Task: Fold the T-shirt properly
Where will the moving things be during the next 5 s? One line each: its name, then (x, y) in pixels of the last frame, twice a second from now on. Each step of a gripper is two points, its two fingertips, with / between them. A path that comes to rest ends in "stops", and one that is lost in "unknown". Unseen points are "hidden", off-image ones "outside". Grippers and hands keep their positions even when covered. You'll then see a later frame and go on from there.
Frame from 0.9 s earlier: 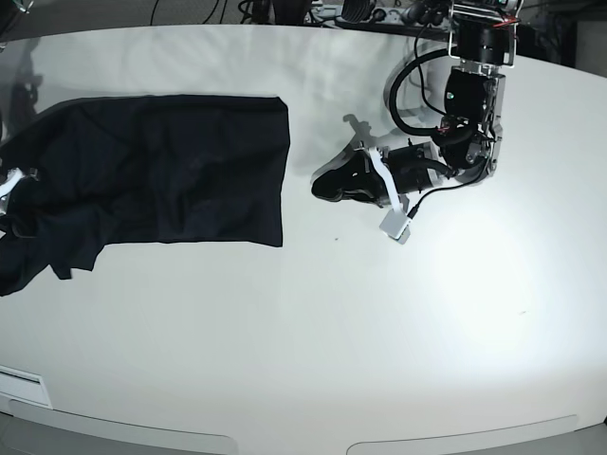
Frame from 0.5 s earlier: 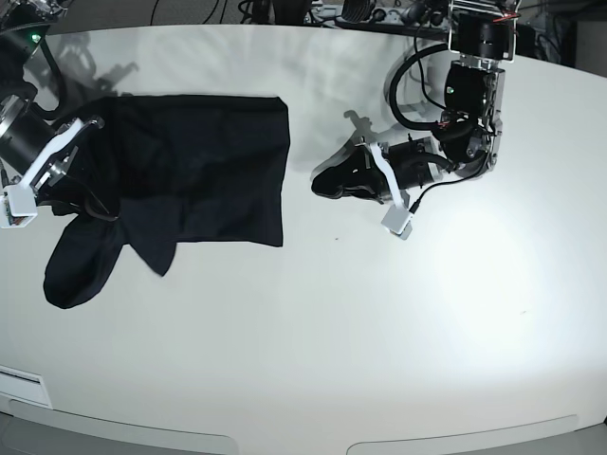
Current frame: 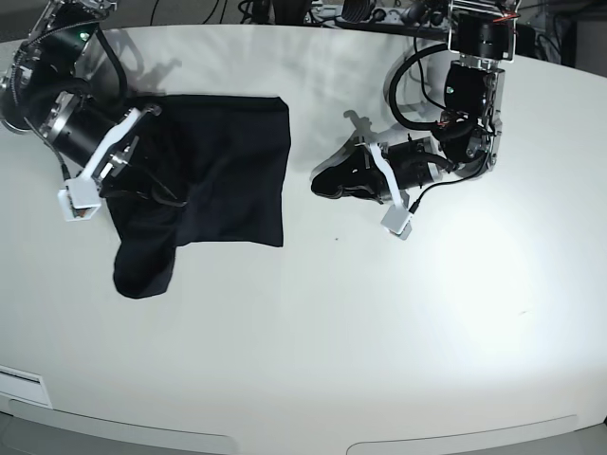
black T-shirt: (193, 176) (201, 177) (209, 177) (216, 177) (215, 173) (216, 172) (217, 170) (223, 172) (243, 195) (247, 202) (247, 203)
robot's left gripper: (323, 195)/(323, 195) (322, 196)/(322, 196) (360, 198)/(359, 198) (365, 201)/(365, 201) (364, 204)/(364, 204) (356, 225)/(356, 224) (249, 129)/(249, 128) (273, 135)/(273, 135) (316, 247)/(315, 246) (321, 308)/(320, 307) (370, 240)/(370, 239)
robot's right gripper: (184, 201)/(181, 204) (301, 167)/(273, 201) (226, 204)/(188, 235) (180, 181)/(178, 183) (274, 122)/(273, 123) (301, 190)/(300, 191) (200, 288)/(199, 289) (170, 228)/(169, 229) (179, 146)/(177, 146) (149, 179)/(147, 180) (110, 136)/(109, 137)

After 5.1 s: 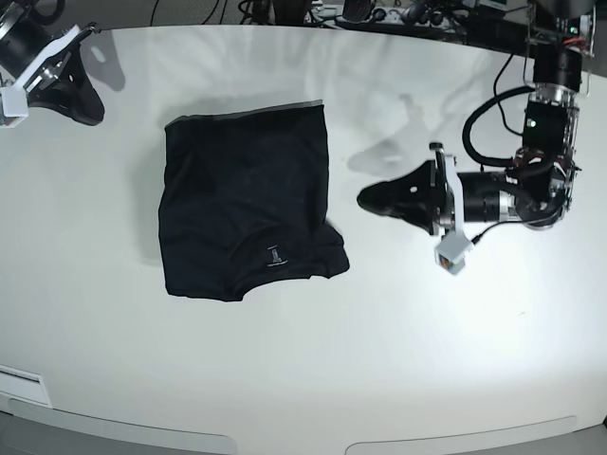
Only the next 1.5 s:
robot's left gripper: (367, 206)/(366, 206) (367, 4)/(366, 3) outside (434, 3)/(433, 3)
robot's right gripper: (101, 120)/(100, 121) (90, 23)/(89, 24) outside outside

